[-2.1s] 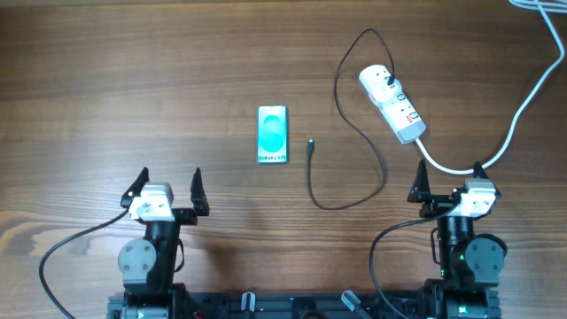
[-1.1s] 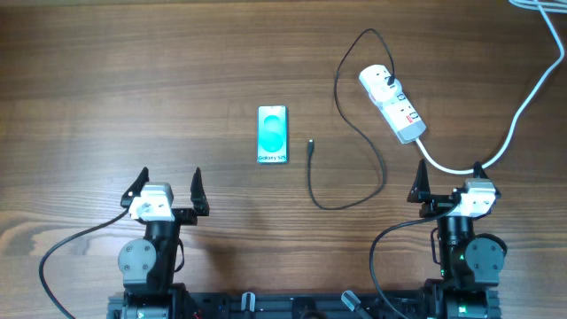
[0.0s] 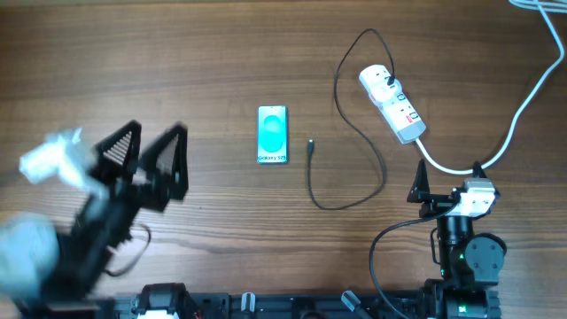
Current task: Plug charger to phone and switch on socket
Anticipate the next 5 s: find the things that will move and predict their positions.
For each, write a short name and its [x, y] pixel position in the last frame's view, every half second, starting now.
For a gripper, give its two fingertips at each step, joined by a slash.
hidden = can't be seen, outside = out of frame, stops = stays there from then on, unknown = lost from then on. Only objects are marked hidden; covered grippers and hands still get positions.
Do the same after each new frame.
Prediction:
robot's left gripper: [138, 119]/[180, 122] [223, 102]/[265, 84] [248, 117]/[291, 110] [251, 125]/[292, 122] [255, 136]/[294, 137] [256, 134]/[295, 135] [254, 141]/[292, 140] [254, 132]/[292, 131] [256, 136]/[287, 135] stops

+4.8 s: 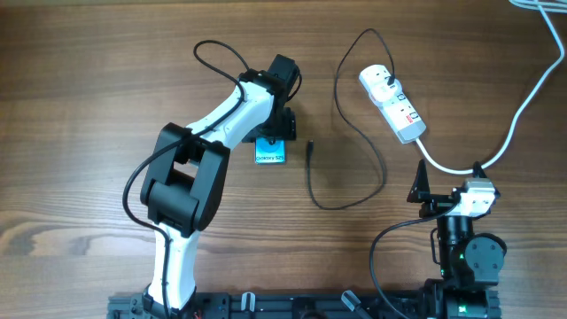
blue-screen Galaxy phone: [270, 135] [270, 136] [268, 140] [268, 141] [269, 140] [273, 137] [292, 124] [293, 95] [288, 77] hidden hidden
robot's left gripper: [257, 138]/[286, 137] [257, 139]/[285, 138] [255, 145]/[284, 144] [251, 140]/[290, 140] [252, 143]/[290, 143] [256, 146]/[282, 146] [285, 135]/[310, 127] [295, 95]/[302, 69] [287, 89]/[290, 59] stops
robot's right gripper: [422, 161]/[473, 163] [422, 161]/[473, 163] [422, 161]/[473, 163] [422, 161]/[473, 163] [422, 161]/[473, 163] [422, 161]/[473, 163] [422, 161]/[473, 163] [398, 169]/[410, 167] [346, 135]/[391, 133] [260, 89]/[316, 84] [276, 83]/[308, 83]

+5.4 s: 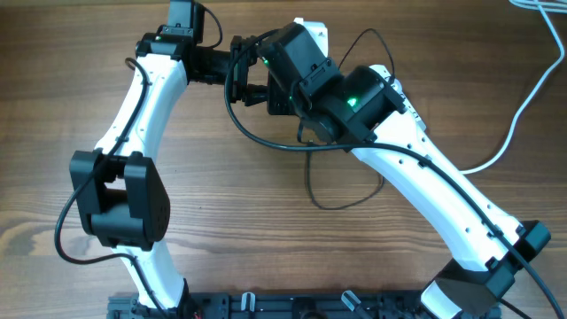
blue-screen Galaxy phone: hidden hidden hidden [284, 77] [283, 77] [256, 78] [235, 83] [228, 88] [223, 91] [223, 91] [241, 74]
robot's left gripper: [287, 89]/[290, 58] [287, 89]/[290, 58] [285, 88]/[288, 55] [286, 77]/[287, 59] [286, 70]/[286, 66] [261, 72]/[262, 71] [225, 91]/[225, 91] stops
robot's right gripper: [279, 83]/[300, 83] [280, 78]/[291, 79] [292, 73]/[294, 73] [293, 71]/[294, 73] [284, 72]/[285, 76] [322, 58]/[372, 82] [306, 175]/[325, 173] [304, 158]/[319, 158] [306, 151]/[318, 151] [310, 155]/[318, 155] [312, 155]/[313, 155]

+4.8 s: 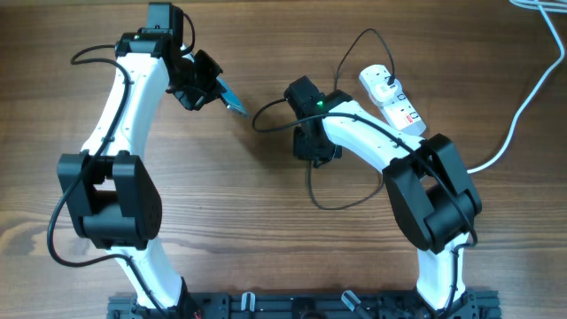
blue-screen Galaxy phone: [223, 91] [261, 55] [285, 37] [286, 30] [279, 29] stops
black charging cable: [353, 128] [341, 121] [333, 113] [329, 110] [328, 109] stops
robot's left gripper: [224, 92]/[224, 92] [258, 51]/[258, 51] [286, 39]/[286, 38] [282, 22]/[282, 22] [273, 24]/[273, 24] [274, 27]/[274, 27] stops
robot's right gripper: [310, 155]/[316, 156] [293, 136]/[293, 136] [286, 119]/[287, 119] [283, 101]/[283, 101] [278, 102]/[279, 102] [277, 99]/[277, 99] stops

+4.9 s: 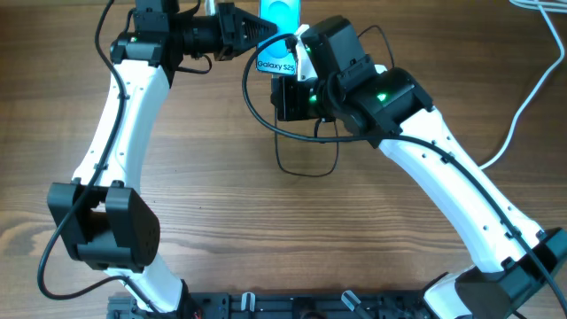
blue-screen Galaxy phone: [279, 34] [279, 34] [277, 32] [273, 30] [280, 63] [286, 95] [284, 105] [283, 115] [280, 122] stops
black charging cable: [326, 106] [326, 106] [325, 105] [324, 104] [325, 116] [325, 127] [330, 131] [335, 136] stops
robot's left gripper: [274, 30]/[275, 30] [274, 30]/[275, 30] [274, 29]/[274, 29] [270, 25]/[270, 25] [272, 29]/[272, 29] [284, 93]/[285, 93] [282, 110]/[283, 110] [279, 118]/[282, 117] [228, 122]/[253, 112] [195, 74]/[235, 56] [195, 74]/[235, 56]
robot's right gripper: [275, 98]/[276, 98] [276, 97]/[277, 97] [275, 93]/[275, 93] [272, 86]/[273, 86] [273, 67]/[287, 65] [361, 81]/[408, 97] [371, 87]/[420, 101] [369, 92]/[417, 106] [382, 86]/[428, 102] [417, 87]/[455, 104] [407, 92]/[444, 107]

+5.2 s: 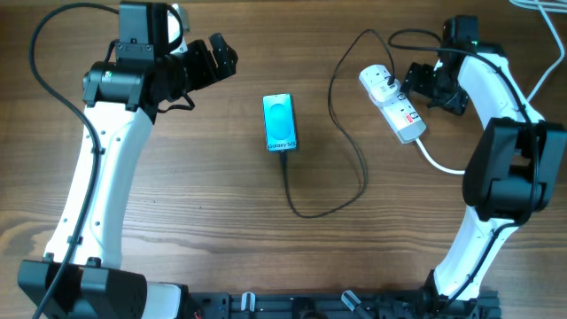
robot's left gripper: [195, 74]/[235, 56] [195, 74]/[235, 56] [194, 74]/[235, 56] [194, 75]/[234, 56] [194, 75]/[234, 57] [194, 75]/[234, 57] [194, 75]/[234, 57] [194, 75]/[234, 57] [194, 75]/[234, 57] [190, 81]/[231, 62] [180, 113]/[222, 99]
robot's right gripper: [408, 91]/[445, 106] [407, 95]/[443, 110] [402, 98]/[437, 113] [403, 104]/[450, 117] [406, 164]/[456, 172] [390, 166]/[439, 149] [393, 169]/[441, 159] [401, 166]/[450, 159] stops

